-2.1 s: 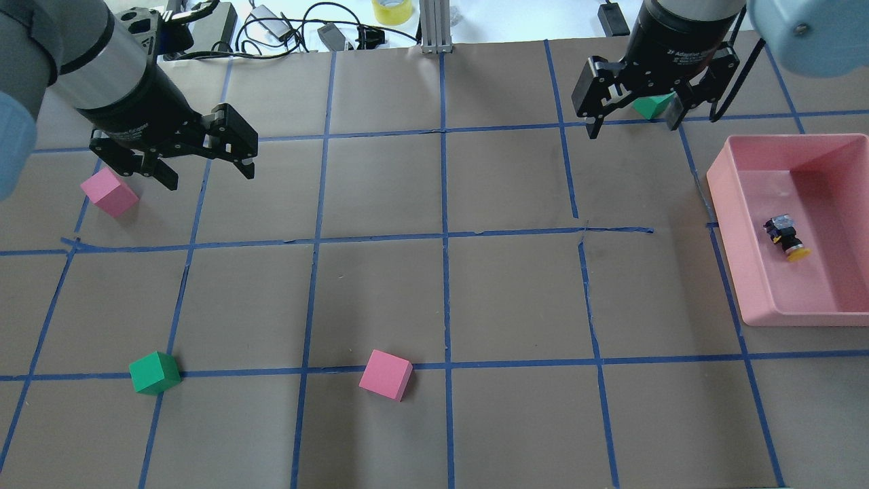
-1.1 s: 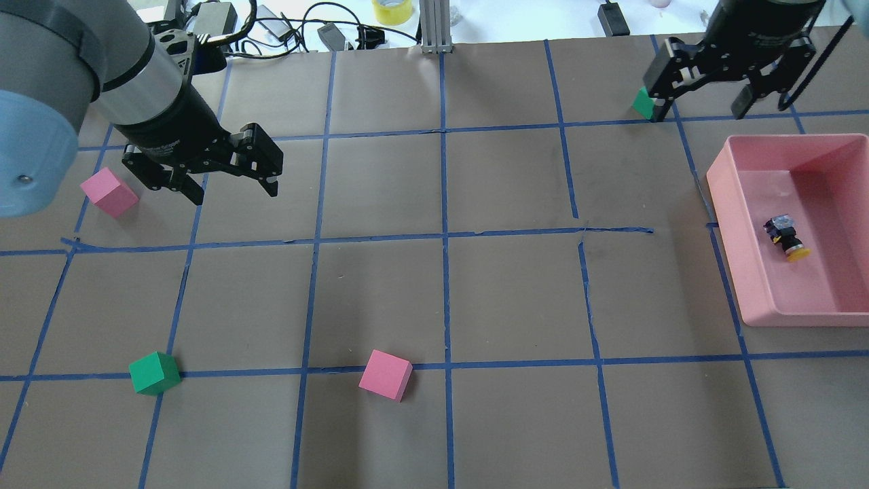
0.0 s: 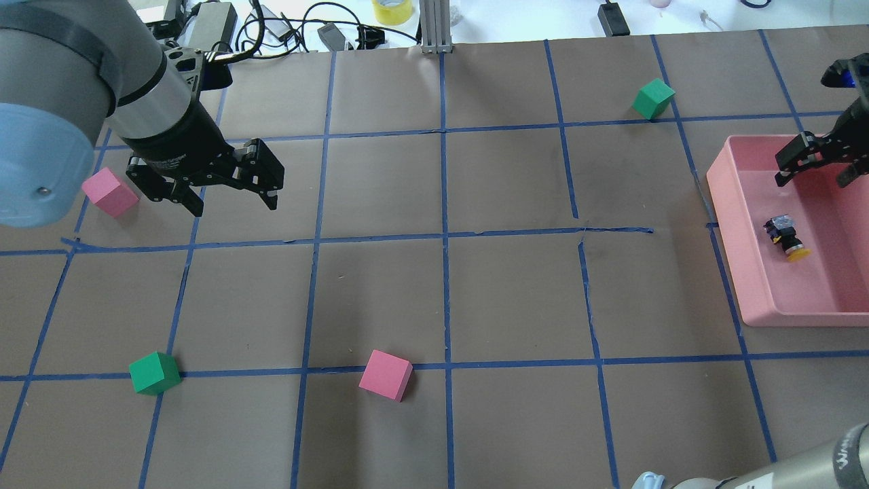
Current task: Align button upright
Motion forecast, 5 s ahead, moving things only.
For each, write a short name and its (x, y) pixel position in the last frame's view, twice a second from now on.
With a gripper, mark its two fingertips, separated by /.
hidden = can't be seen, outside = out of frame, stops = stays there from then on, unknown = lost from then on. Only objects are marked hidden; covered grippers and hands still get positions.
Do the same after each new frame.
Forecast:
robot's right gripper: (782, 180)/(839, 181) (777, 194)/(831, 195) (775, 196)/(829, 197) (775, 198)/(829, 199) (773, 207)/(824, 204) (771, 210)/(820, 204) (768, 213)/(814, 205) (763, 221)/(808, 213) (771, 229)/(815, 220) (767, 236)/(809, 227) (775, 239)/(796, 235)

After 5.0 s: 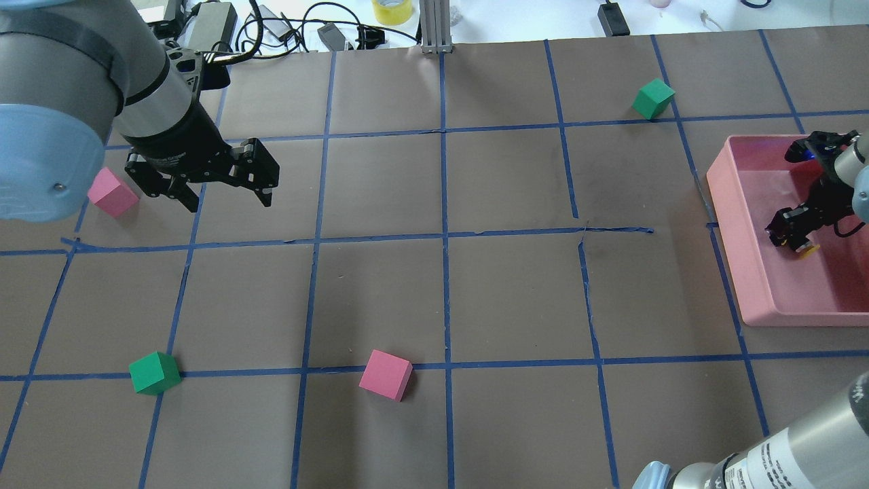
black push button with yellow cap: (794, 235) (803, 229) (819, 201) (701, 197) (583, 194) (468, 191) (446, 213) (432, 227) stops
robot's right gripper: (775, 239)/(796, 235) (781, 235)/(801, 230) (804, 197)/(827, 191) (734, 137)/(759, 133) (576, 145)/(602, 145) (455, 185)/(477, 189) (422, 216)/(443, 220) (419, 221)/(439, 225) (412, 217)/(446, 223) (451, 181)/(503, 187) (571, 154)/(637, 157)

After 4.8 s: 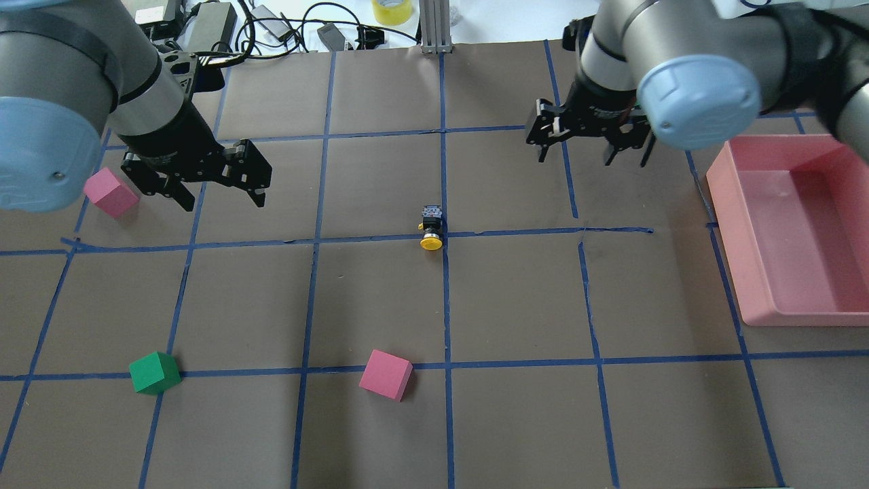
black push button with yellow cap: (432, 227) (432, 227) (432, 227) (432, 227) (432, 227) (432, 227) (432, 228) (435, 229) (436, 226) (447, 218) (442, 221)
robot's left gripper: (195, 206)/(261, 201) (262, 201)/(319, 193) (321, 213)/(374, 207) (365, 224)/(414, 218) (390, 231)/(437, 225) (403, 236)/(447, 232) (418, 243)/(446, 240) (429, 244)/(445, 239) (435, 241)/(449, 231) (453, 232)/(462, 217) (449, 231)/(454, 214)
robot's right gripper: (542, 157)/(602, 161) (586, 139)/(660, 140) (565, 147)/(639, 142) (566, 151)/(639, 146) (565, 156)/(638, 151) (566, 157)/(638, 152) (566, 158)/(639, 154) (566, 159)/(639, 155) stops

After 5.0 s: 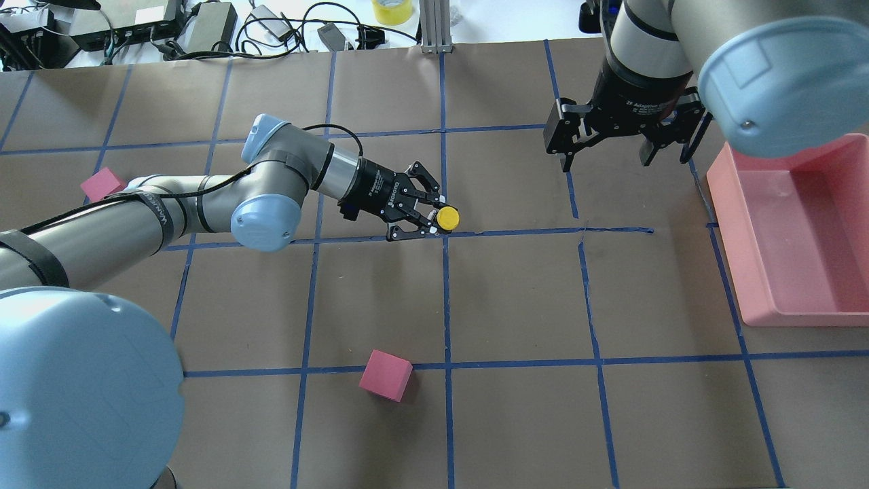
black push button with yellow cap: (443, 220) (439, 229) (441, 239) (441, 240) (440, 236) (439, 231) stops
robot's left gripper: (450, 231)/(455, 214) (447, 238)/(450, 221) (450, 247)/(453, 231) (450, 248)/(453, 231) (440, 250)/(444, 223) (432, 253)/(438, 211) (388, 218)/(396, 173) (336, 191)/(355, 144) (245, 165)/(293, 136) (183, 130)/(246, 113) (147, 136)/(217, 132)

